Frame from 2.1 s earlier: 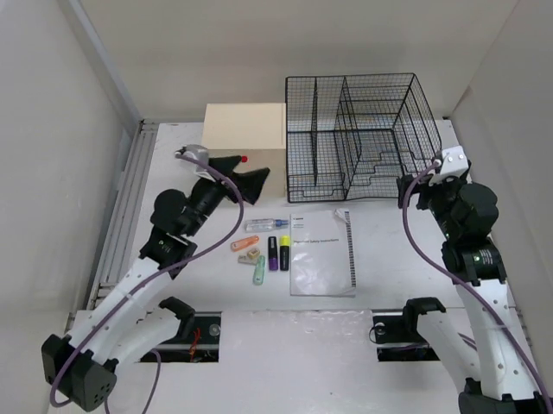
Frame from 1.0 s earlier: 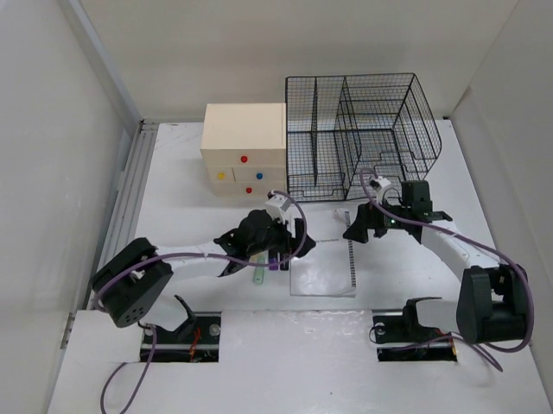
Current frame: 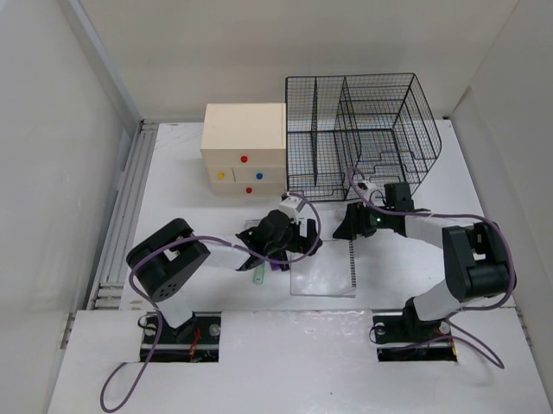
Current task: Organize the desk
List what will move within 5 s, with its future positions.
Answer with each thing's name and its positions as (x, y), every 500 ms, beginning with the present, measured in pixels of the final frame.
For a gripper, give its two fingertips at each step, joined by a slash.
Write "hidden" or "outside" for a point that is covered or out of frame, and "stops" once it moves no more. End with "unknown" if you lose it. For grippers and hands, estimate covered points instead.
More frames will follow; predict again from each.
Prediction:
white paper booklet: (322, 254) (322, 254) (330, 252) (334, 228) (340, 171) (328, 125) (326, 92) (351, 82) (337, 105) (332, 120) (329, 134)
robot's left gripper: (298, 233)/(321, 241) (288, 234)/(312, 240) (302, 233)/(317, 238) (300, 231)/(326, 242) (281, 200)/(307, 215) (266, 211)/(293, 224) (258, 217)/(286, 226) (255, 219)/(283, 228) (257, 223)/(285, 231) stops
robot's right gripper: (333, 236)/(346, 232) (334, 235)/(345, 232) (341, 237)/(341, 237) (346, 212)/(346, 211) (355, 161)/(356, 160) (339, 119)/(339, 119) (338, 94)/(339, 94) (354, 83)/(355, 83) (342, 101)/(343, 101) (339, 116)/(340, 116) (317, 126)/(346, 120)

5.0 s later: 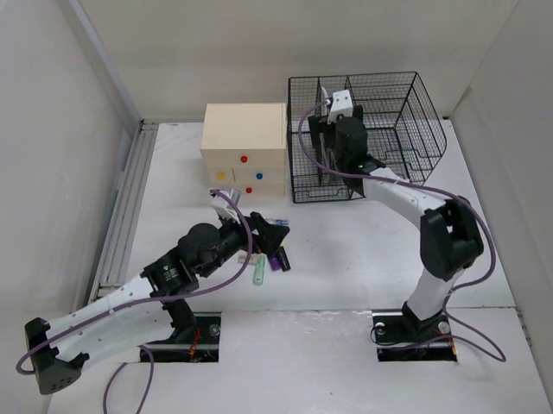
robot's left gripper: (261, 219)/(287, 227) (256, 194)/(268, 193) (229, 173)/(246, 167) (235, 167)/(248, 164) (242, 157)/(251, 155) (243, 161)/(248, 159) (245, 181)/(250, 180) (240, 196)/(258, 193) (198, 201)/(209, 199) (185, 210)/(212, 207) (177, 212)/(206, 210)
robot's right gripper: (318, 124)/(347, 118) (364, 106)/(368, 103) (353, 172)/(357, 167) (350, 175)/(354, 170) (350, 175)/(354, 170) (350, 175)/(354, 170) (349, 178)/(353, 172) (327, 202)/(332, 186) (288, 235)/(288, 222) (261, 227)/(260, 210) (261, 231)/(260, 214)

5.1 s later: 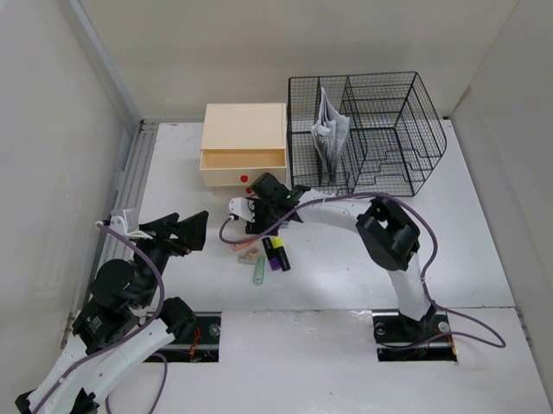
wide wooden drawer with red knob: (244, 168) (244, 168) (244, 168) (244, 168) (244, 168) (244, 168) (243, 168) (243, 162) stops
robot's left gripper: (176, 213)/(206, 211) (176, 213)/(205, 211) (176, 214)/(205, 212) (177, 214)/(206, 212) (177, 214)/(206, 212) (177, 214)/(207, 212) (177, 214)/(207, 212) (177, 214)/(207, 212) (183, 214)/(205, 211) (228, 217)/(236, 213) (210, 200)/(219, 190)
robot's right gripper: (262, 233)/(261, 217) (265, 235)/(264, 227) (246, 186)/(246, 175) (248, 163)/(251, 153) (249, 161)/(251, 150) (245, 160)/(245, 160) (243, 176)/(243, 176) (251, 170)/(251, 170) (255, 158)/(255, 158) (286, 141)/(287, 139) (311, 149)/(313, 146)

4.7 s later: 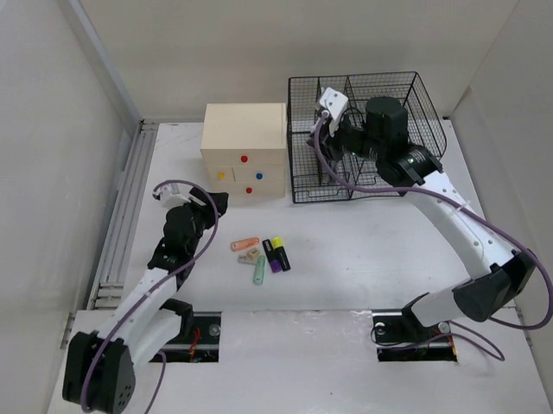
small wooden drawer with yellow knob: (220, 175) (220, 175) (220, 175) (220, 175) (220, 183) (219, 187) stops
robot's left gripper: (213, 203)/(225, 194) (211, 185)/(219, 176) (216, 180)/(221, 173) (219, 176)/(222, 173) (219, 196)/(221, 194) (212, 214)/(226, 201) (194, 191)/(200, 189) (188, 198)/(214, 197) (174, 199)/(203, 198) (172, 199)/(201, 198) (167, 200)/(197, 198)
robot's right gripper: (306, 140)/(308, 136) (311, 151)/(314, 146) (317, 150)/(320, 144) (315, 156)/(318, 150) (301, 175)/(303, 167) (290, 198)/(291, 185) (268, 249)/(266, 245) (254, 256)/(251, 249) (251, 261)/(248, 253) (250, 257)/(250, 256) (251, 254)/(251, 253)

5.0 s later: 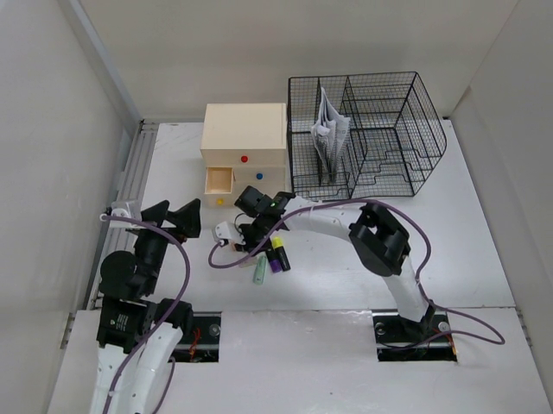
robot's left gripper: (167, 200)/(197, 198) (152, 207)/(181, 198) stops
robot's right gripper: (251, 254)/(251, 253) (220, 208)/(220, 206) (215, 181)/(215, 179) (212, 182)/(212, 182) (240, 225)/(240, 225) (251, 257)/(250, 249) (247, 262)/(245, 254) (247, 266)/(246, 258) (246, 260)/(246, 258) (215, 196)/(216, 194) (217, 179)/(219, 175)

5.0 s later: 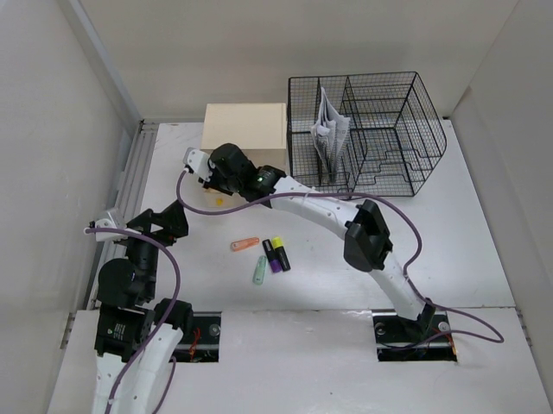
small wooden drawer with yellow knob: (219, 187) (219, 187) (219, 187) (219, 187) hidden hidden (220, 175) (220, 175) hidden hidden hidden
robot's left gripper: (150, 208)/(179, 199) (150, 208)/(179, 199) (150, 208)/(179, 199) (150, 208)/(179, 199) (150, 208)/(178, 199) (152, 208)/(176, 200) (184, 191)/(185, 190) (228, 203)/(242, 194) (248, 184)/(256, 178) (254, 173)/(261, 168) (260, 175)/(263, 173)
robot's right gripper: (217, 179)/(219, 175) (213, 180)/(213, 180) (219, 201)/(219, 201) (219, 215)/(219, 215) (225, 180)/(225, 180) (231, 177)/(231, 177) (261, 204)/(261, 193) (325, 157)/(331, 140) (332, 157)/(337, 142) stops

